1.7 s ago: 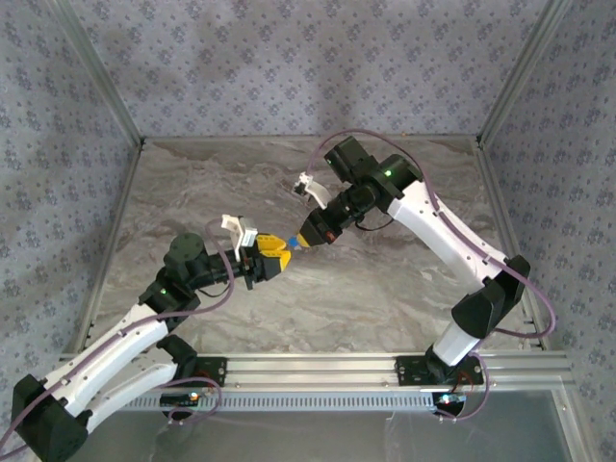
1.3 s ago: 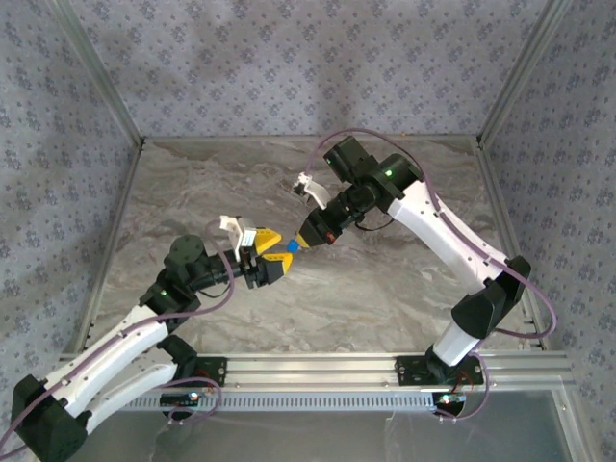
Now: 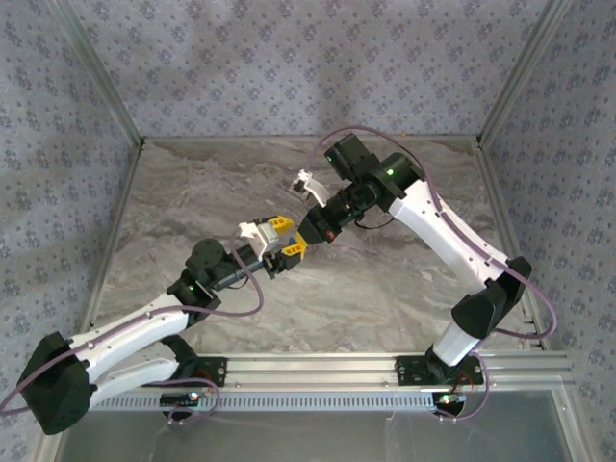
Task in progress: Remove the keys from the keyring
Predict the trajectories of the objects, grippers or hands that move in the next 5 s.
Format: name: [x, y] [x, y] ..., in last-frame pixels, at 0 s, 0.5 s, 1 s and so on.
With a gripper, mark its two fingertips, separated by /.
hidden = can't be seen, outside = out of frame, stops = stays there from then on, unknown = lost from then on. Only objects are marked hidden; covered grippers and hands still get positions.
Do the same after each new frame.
metal keyring: [295, 234] [295, 232] [294, 229] [294, 228] [295, 228] [293, 227] stops
robot's left gripper: [294, 223]/[306, 241] [298, 226]/[305, 236] [298, 231]/[299, 233] stops
robot's right gripper: [298, 241]/[298, 241] [296, 240]/[297, 240] [295, 238]/[295, 238] [298, 242]/[299, 241] [296, 235]/[296, 235] [293, 229]/[294, 227] [288, 232]/[292, 227] [285, 231]/[288, 229] [285, 233]/[287, 230] [284, 234]/[287, 230] [291, 234]/[294, 230]

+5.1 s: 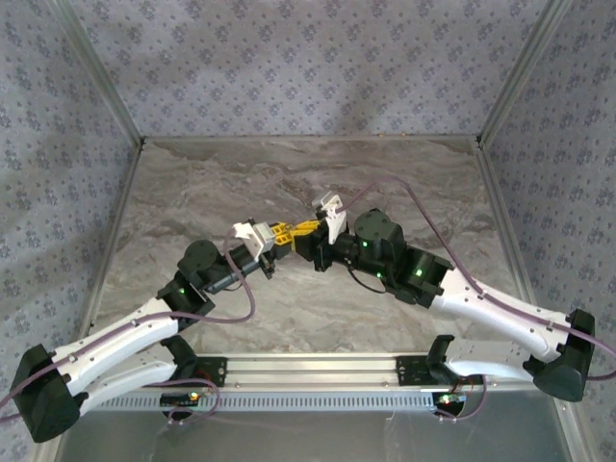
metal keyring: [291, 227] [292, 227] [293, 227] [289, 229] [288, 229] [296, 237] [304, 246] stops
robot's left gripper: [296, 229]/[297, 230] [296, 228]/[297, 230] [296, 228]/[297, 230] [297, 229]/[299, 231] [293, 227]/[295, 229] [296, 238]/[297, 239] [301, 246]/[302, 248] [301, 249]/[301, 251] [299, 247]/[300, 249] [302, 251]/[302, 253] [302, 253]/[302, 255]
robot's right gripper: [291, 234]/[295, 230] [291, 232]/[292, 232] [292, 233]/[292, 233] [286, 241]/[291, 236] [287, 235]/[287, 235] [301, 240]/[301, 240] [310, 249]/[310, 248] [312, 251]/[312, 250] [306, 245]/[307, 242] [301, 242]/[307, 232] [325, 225]/[333, 209]

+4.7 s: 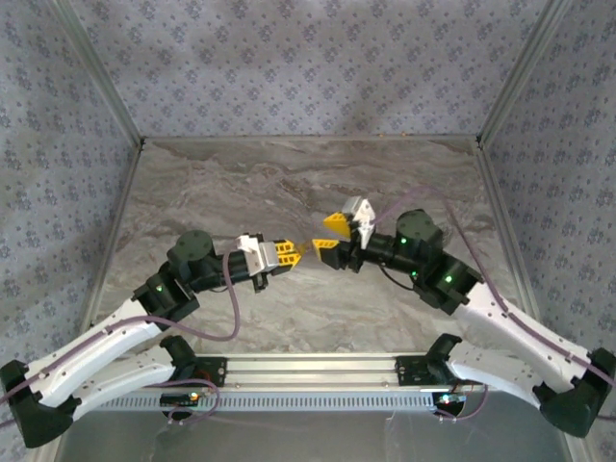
blue-headed key: [297, 252] [297, 248] [297, 243] [297, 241] hidden hidden [297, 239] [296, 238] [294, 238] [292, 234] [293, 229]
metal keyring: [303, 248] [303, 245] [302, 242] [301, 239] [298, 236] [299, 236] [303, 239] [302, 240] [300, 240] [299, 236] [297, 223]
robot's left gripper: [301, 251]/[301, 253] [303, 247]/[303, 249] [300, 243]/[301, 245] [303, 241]/[303, 243] [301, 238]/[301, 240] [300, 237]/[301, 239] [303, 238]/[303, 240] [301, 236]/[302, 238] [300, 238]/[300, 240] [296, 233]/[298, 236] [282, 222]/[292, 243]
robot's right gripper: [313, 241]/[323, 224] [311, 238]/[314, 226] [309, 238]/[307, 226] [300, 249]/[298, 238] [299, 241]/[299, 241] [303, 239]/[303, 239] [306, 243]/[307, 243] [307, 247]/[308, 246] [304, 249]/[304, 249] [301, 238]/[301, 237] [301, 226]/[301, 225]

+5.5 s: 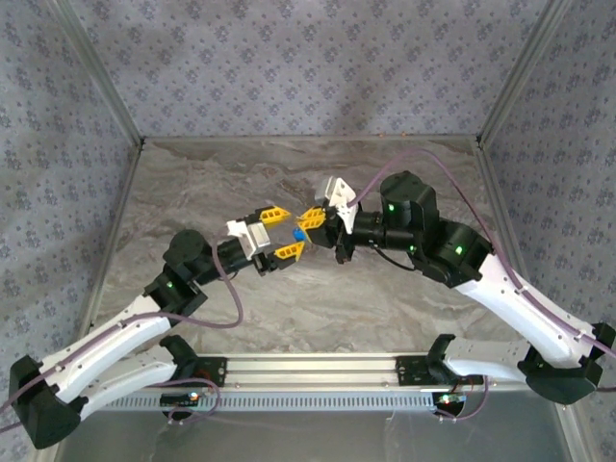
blue-headed key: [298, 234] [298, 229] [297, 223] [297, 221] [297, 217] [298, 217] [299, 217] [302, 223] stops
metal keyring: [299, 220] [299, 218] [299, 215] [300, 213] [301, 212] [304, 212] [309, 215] [309, 228] stops
robot's left gripper: [292, 216]/[303, 241] [298, 209]/[310, 235] [300, 206]/[309, 224] [302, 206]/[310, 221] [305, 204]/[311, 216] [308, 210]/[309, 211] [308, 213]/[309, 215] [309, 218]/[309, 220] [309, 222]/[309, 223] stops
robot's right gripper: [299, 224]/[300, 224] [301, 220]/[301, 219] [300, 221]/[300, 221] [302, 216]/[302, 216] [302, 218]/[302, 218] [305, 216]/[305, 216] [311, 218]/[311, 218] [310, 232]/[310, 231] [310, 234]/[310, 234] [310, 239]/[310, 239] [305, 238]/[306, 238]

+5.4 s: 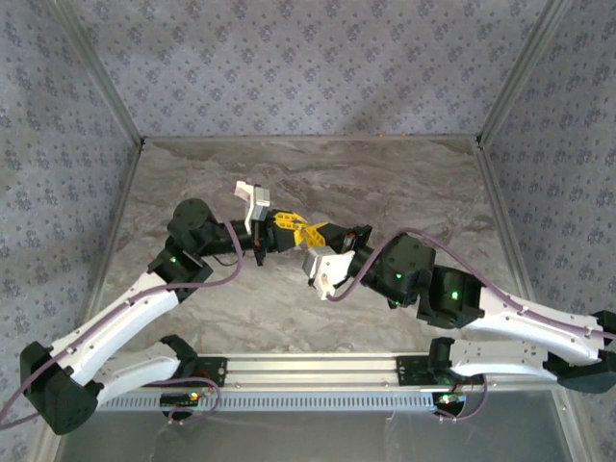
blue-headed key: [300, 225] [298, 225] hidden hidden hidden hidden hidden hidden hidden [309, 201] [309, 205]
metal keyring: [305, 227] [302, 227] [300, 231] [297, 232] [294, 234] [292, 237] [291, 241] [290, 230] hidden [311, 194] [312, 197]
robot's left gripper: [309, 225]/[309, 226] [308, 227]/[308, 228] [306, 233]/[307, 234] [305, 234]/[305, 235] [304, 240]/[304, 241] [301, 243]/[302, 244] [302, 246]/[302, 247] [300, 233]/[302, 239] [300, 223]/[307, 244] [290, 229]/[301, 254] [265, 194]/[278, 210]
robot's right gripper: [303, 236]/[303, 236] [301, 236]/[301, 235] [300, 238]/[300, 238] [298, 237]/[298, 237] [291, 242]/[291, 241] [290, 244]/[290, 244] [291, 248]/[291, 248] [290, 237]/[290, 236] [287, 219]/[287, 218] [304, 203]/[304, 203] [325, 208]/[325, 207]

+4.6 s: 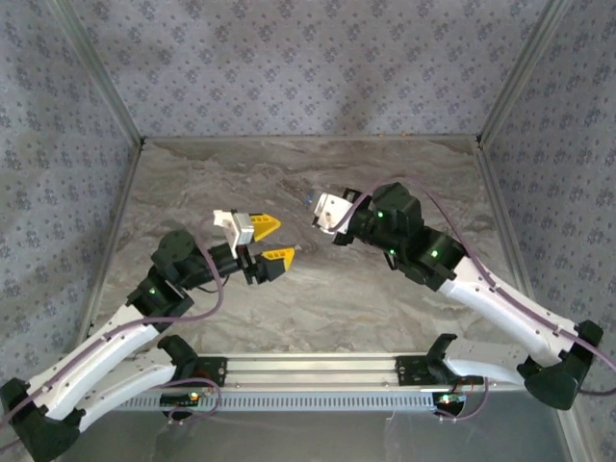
robot's left gripper: [280, 224]/[293, 249] [272, 188]/[280, 199] [292, 185]/[295, 196] [303, 190]/[305, 201] [307, 195]/[308, 203] [310, 198]/[310, 200] [308, 193]/[308, 194] [303, 185]/[303, 188] [296, 183]/[298, 190] [305, 190]/[305, 199] [307, 195]/[307, 198]
robot's right gripper: [313, 203]/[313, 203] [326, 207]/[327, 207] [323, 204]/[323, 204] [318, 202]/[318, 202] stops

